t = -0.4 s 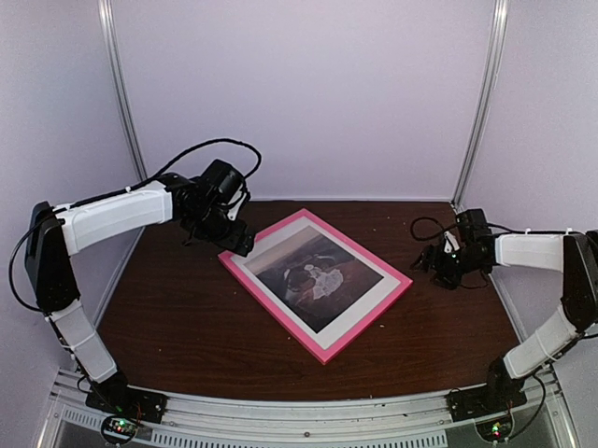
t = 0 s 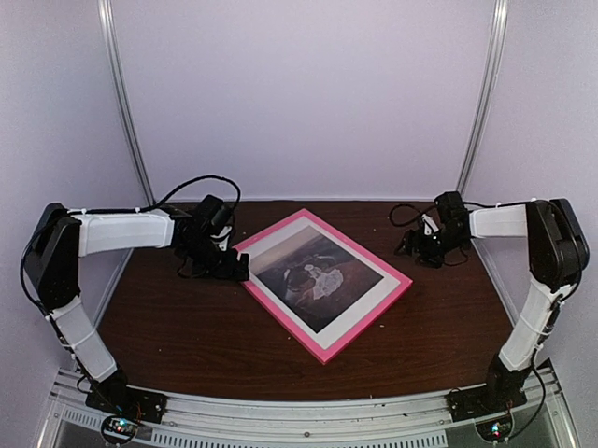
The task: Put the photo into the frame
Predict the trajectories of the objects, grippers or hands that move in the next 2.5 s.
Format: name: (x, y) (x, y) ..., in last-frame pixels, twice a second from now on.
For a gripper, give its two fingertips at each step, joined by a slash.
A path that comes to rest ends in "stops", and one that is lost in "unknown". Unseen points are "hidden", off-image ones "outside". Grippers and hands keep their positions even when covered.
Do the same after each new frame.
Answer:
robot's left gripper: (215, 276)/(248, 277) (235, 290)/(264, 283) (249, 273)/(278, 267) (214, 242)/(246, 244) (166, 221)/(201, 227) (165, 234)/(200, 242)
robot's right gripper: (395, 253)/(415, 262) (374, 271)/(394, 276) (363, 306)/(385, 310) (372, 272)/(405, 268) (405, 232)/(442, 224) (420, 233)/(458, 225)

